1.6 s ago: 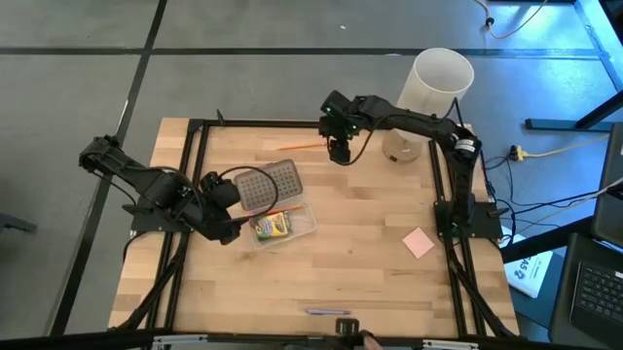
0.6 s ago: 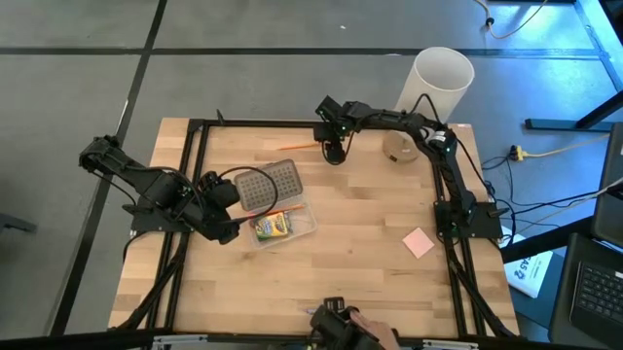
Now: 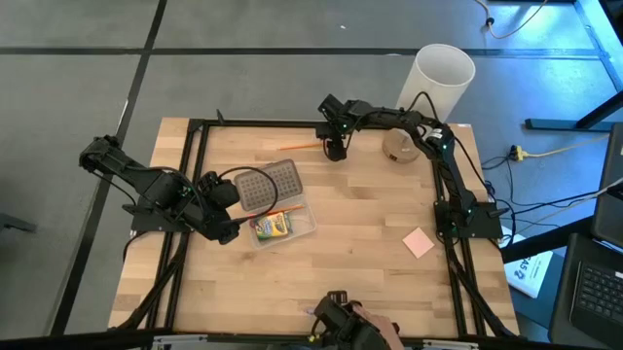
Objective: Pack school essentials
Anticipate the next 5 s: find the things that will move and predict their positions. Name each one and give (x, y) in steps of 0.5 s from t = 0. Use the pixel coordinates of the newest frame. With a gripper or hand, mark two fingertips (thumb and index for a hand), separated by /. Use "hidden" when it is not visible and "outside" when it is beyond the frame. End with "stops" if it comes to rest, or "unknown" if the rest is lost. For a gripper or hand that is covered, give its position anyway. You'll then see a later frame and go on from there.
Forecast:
orange pencil: (303, 146) (303, 146) (303, 146) (303, 146) (301, 144) (297, 142) hidden (274, 206) stops
human hand: (348, 323)/(353, 306) (347, 325)/(352, 309) (347, 329)/(353, 314) (349, 333)/(358, 321) (347, 339)/(355, 327) (344, 345)/(350, 333) outside outside outside outside outside
robot's right gripper: (328, 146)/(328, 138) (327, 149)/(327, 141) (328, 151)/(328, 147) (327, 150)/(327, 148) (327, 147)/(327, 145) (320, 146)/(320, 144) (312, 173)/(311, 171) (301, 197)/(300, 195) (300, 196)/(299, 194) (303, 199)/(302, 197) (303, 201)/(302, 196)

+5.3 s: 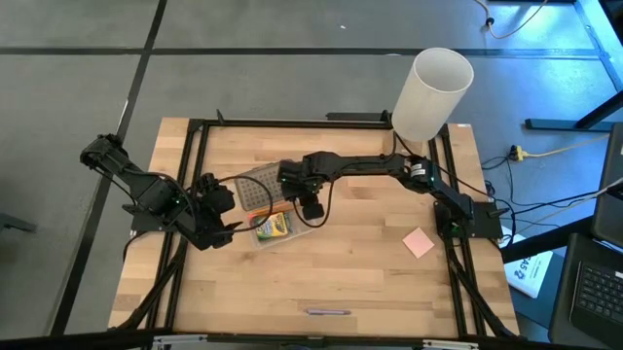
robot's left gripper: (234, 195)/(242, 222) (234, 195)/(242, 222) (234, 195)/(242, 222) (247, 222)/(247, 252) (255, 256)/(248, 287) (253, 272)/(243, 303) (253, 272)/(243, 302) (253, 271)/(243, 302) (253, 271)/(243, 302) (253, 272)/(243, 302) (250, 276)/(238, 307)
robot's right gripper: (303, 202)/(301, 194) (302, 210)/(300, 202) (312, 210)/(310, 202) (327, 267)/(323, 258) (319, 301)/(317, 291) (312, 317)/(311, 307) (311, 318)/(310, 308) (312, 318)/(311, 308) (311, 313)/(311, 306) (311, 311)/(311, 307) (303, 296)/(303, 293)

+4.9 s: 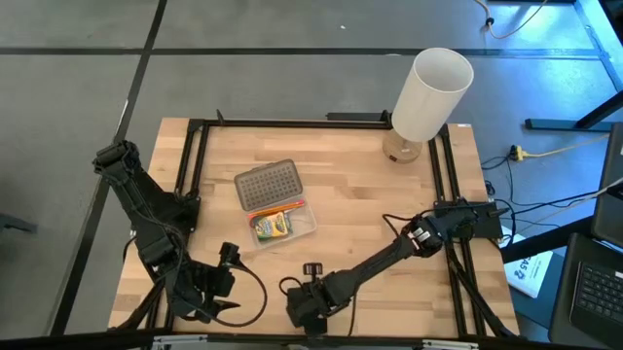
robot's right gripper: (305, 300)/(305, 296) (293, 272)/(293, 272) (297, 279)/(297, 274) (298, 281)/(298, 267) (298, 280)/(298, 267) (298, 277)/(298, 269) (297, 276)/(297, 272) (296, 276)/(296, 272) (295, 274)/(295, 270) (294, 270)/(293, 266) (287, 256)/(286, 252)

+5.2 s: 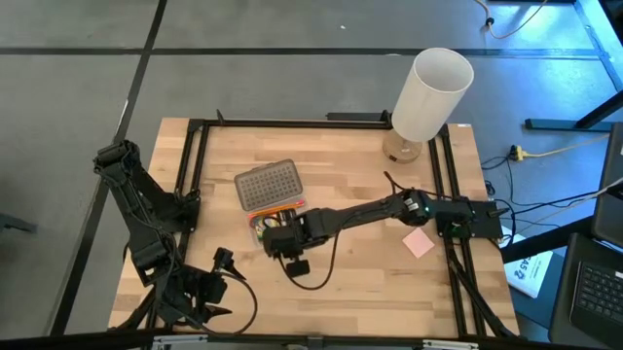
robot's left gripper: (245, 281)/(232, 311) (245, 280)/(232, 311) (245, 280)/(232, 311) (245, 280)/(232, 311) (245, 280)/(232, 311) (245, 280)/(232, 311) (246, 278)/(234, 309) (255, 266)/(246, 297) (260, 258)/(253, 289) (272, 238)/(270, 268) (274, 233)/(273, 263)
robot's right gripper: (283, 248)/(282, 244) (274, 240)/(273, 236) (271, 240)/(270, 236) (274, 238)/(273, 235) (276, 241)/(275, 237) (279, 241)/(278, 236) (309, 246)/(309, 241) (334, 263)/(335, 258) (368, 240)/(371, 236) (408, 240)/(412, 237) (415, 236)/(422, 232)

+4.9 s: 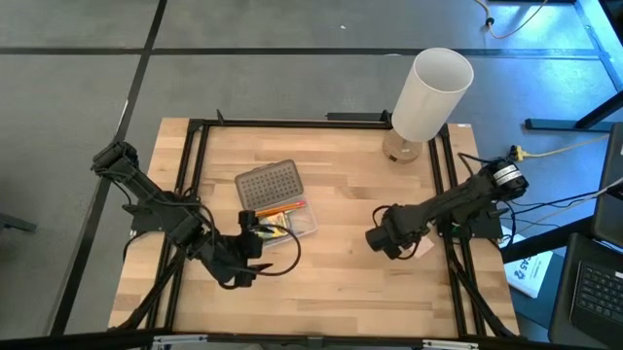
pink sticky note pad: (419, 242) (419, 243) (398, 251) (381, 255) (375, 257) (375, 257) (375, 257) (375, 257) hidden hidden hidden
robot's right gripper: (411, 239)/(417, 234) (414, 240)/(420, 236) (392, 246)/(398, 242) (367, 252)/(372, 248) (360, 245)/(365, 239) (359, 247)/(363, 241) (360, 249)/(365, 241) (364, 260)/(379, 241) (367, 267)/(380, 248) stops

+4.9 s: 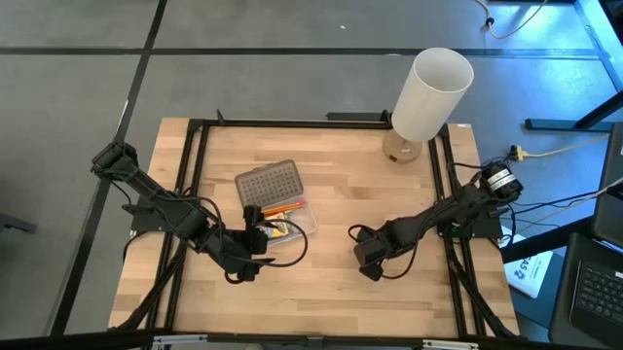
robot's left gripper: (277, 229)/(275, 258) (277, 229)/(275, 258) (277, 229)/(275, 258) (277, 229)/(275, 258) (277, 229)/(275, 258) (277, 229)/(275, 258) (278, 229)/(276, 259) (276, 226)/(277, 255) (275, 214)/(278, 242) (273, 209)/(277, 237) (273, 209)/(277, 237)
robot's right gripper: (369, 265)/(380, 244) (366, 267)/(377, 246) (368, 269)/(377, 247) (367, 268)/(378, 247) (366, 267)/(376, 248) (355, 265)/(363, 245) (324, 252)/(325, 228) (302, 231)/(299, 208) stops

